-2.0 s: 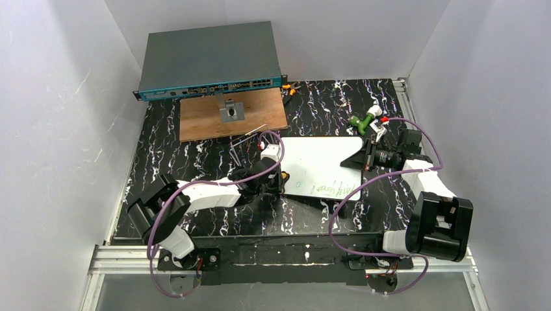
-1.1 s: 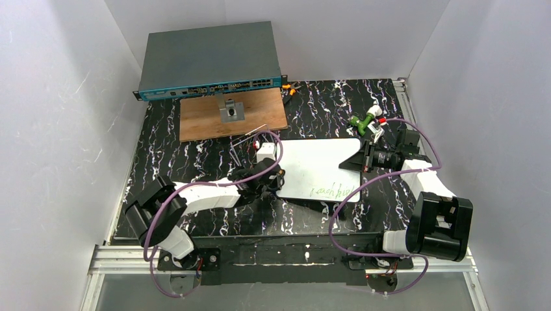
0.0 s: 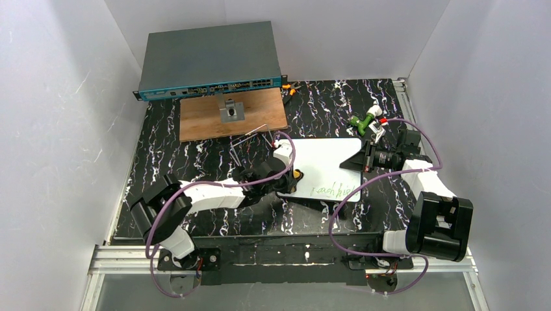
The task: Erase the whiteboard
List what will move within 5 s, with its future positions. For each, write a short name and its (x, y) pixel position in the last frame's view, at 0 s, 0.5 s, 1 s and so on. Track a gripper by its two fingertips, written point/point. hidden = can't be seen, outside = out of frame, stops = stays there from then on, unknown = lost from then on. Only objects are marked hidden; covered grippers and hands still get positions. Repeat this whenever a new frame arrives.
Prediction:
yellow and black eraser: (297, 175) (298, 179) (291, 180) (301, 188) hidden hidden hidden (312, 178) (300, 173) (312, 186) hidden
robot's left gripper: (294, 181)/(296, 182) (295, 183)/(297, 184) (289, 186)/(291, 187) (299, 192)/(301, 194) (300, 193)/(302, 195) (299, 191)/(300, 192) (290, 177)/(292, 178) (307, 181)/(309, 182) (293, 177)/(295, 178) (311, 191)/(313, 192) (299, 177)/(301, 178)

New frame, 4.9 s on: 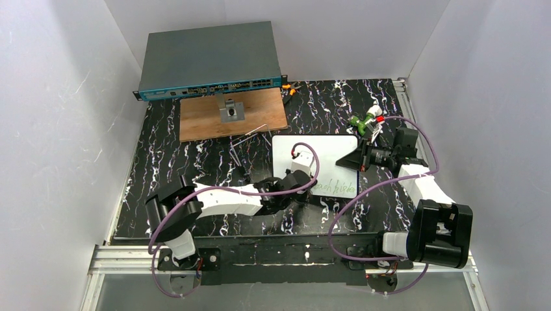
robot's left gripper: (306, 185)/(308, 186) (299, 178)/(301, 178) (305, 181)/(307, 182) (296, 180)/(298, 181) (308, 187)/(310, 187) (296, 180)/(299, 180) (311, 188)/(314, 189) (300, 185)/(302, 186) (306, 188)/(308, 189) (307, 182)/(309, 183) (310, 183)/(312, 184)

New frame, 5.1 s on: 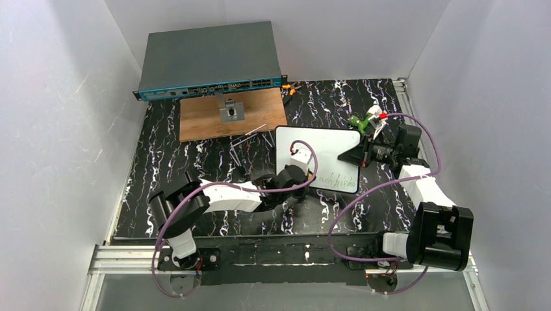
yellow and black eraser: (309, 177) (325, 181) (325, 180) (325, 178) (325, 176) (327, 173) (330, 172) (331, 180) hidden hidden (327, 177)
robot's left gripper: (307, 182)/(309, 183) (320, 183)/(322, 184) (307, 177)/(309, 178) (319, 181)/(321, 182) (315, 175)/(318, 176) (326, 181)/(327, 182) (324, 174)/(326, 176) (326, 186)/(328, 188) (326, 189)/(327, 191) (323, 178)/(325, 179) (325, 184)/(326, 185)

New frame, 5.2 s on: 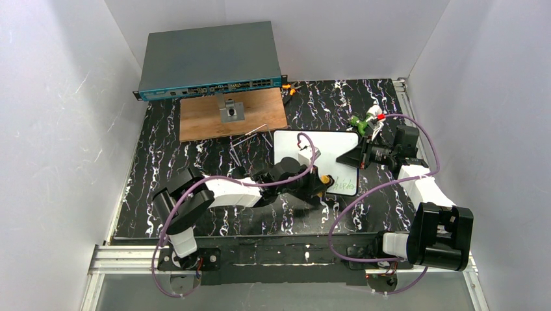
yellow and black eraser: (326, 180) (324, 173) (325, 168) (336, 181) hidden hidden (336, 170) (338, 173) (337, 181) (328, 180) (328, 180)
robot's left gripper: (325, 186)/(326, 187) (317, 170)/(319, 170) (322, 175)/(324, 176) (328, 180)/(330, 181) (331, 169)/(333, 171) (335, 191)/(337, 194) (330, 176)/(332, 177) (335, 180)/(337, 182) (321, 184)/(323, 185) stops

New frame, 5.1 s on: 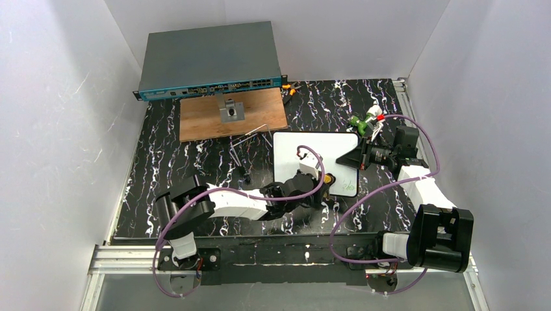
yellow and black eraser: (328, 180) (345, 179) (339, 181) (335, 179) (334, 176) (334, 176) (331, 175) (335, 176) (344, 180) hidden hidden
robot's left gripper: (325, 183)/(327, 184) (340, 182)/(342, 183) (334, 184)/(337, 185) (326, 182)/(328, 183) (331, 179)/(333, 180) (338, 183)/(340, 183) (317, 176)/(319, 176) (341, 184)/(344, 185) (341, 185)/(344, 186) (329, 180)/(331, 180) (346, 183)/(348, 185)

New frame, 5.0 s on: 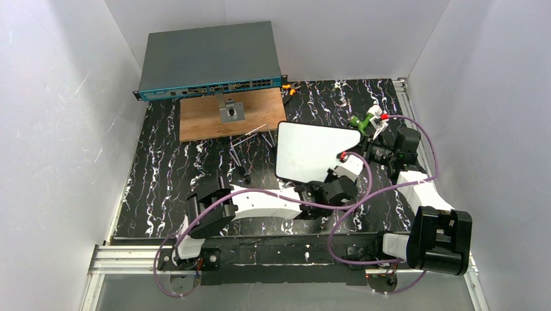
whiteboard with black rim: (318, 156) (315, 160) (313, 163) stops
yellow and black eraser: hidden hidden hidden (330, 159) (344, 171) (356, 183) (341, 175) (338, 175) (354, 186) hidden hidden
robot's left gripper: (339, 180)/(341, 182) (352, 188)/(354, 190) (346, 202)/(348, 204) (327, 165)/(329, 166) (337, 172)/(339, 174) (357, 190)/(359, 192) (328, 173)/(330, 175) (331, 183)/(333, 185) (346, 187)/(348, 189) (325, 175)/(328, 177) (349, 183)/(351, 186)

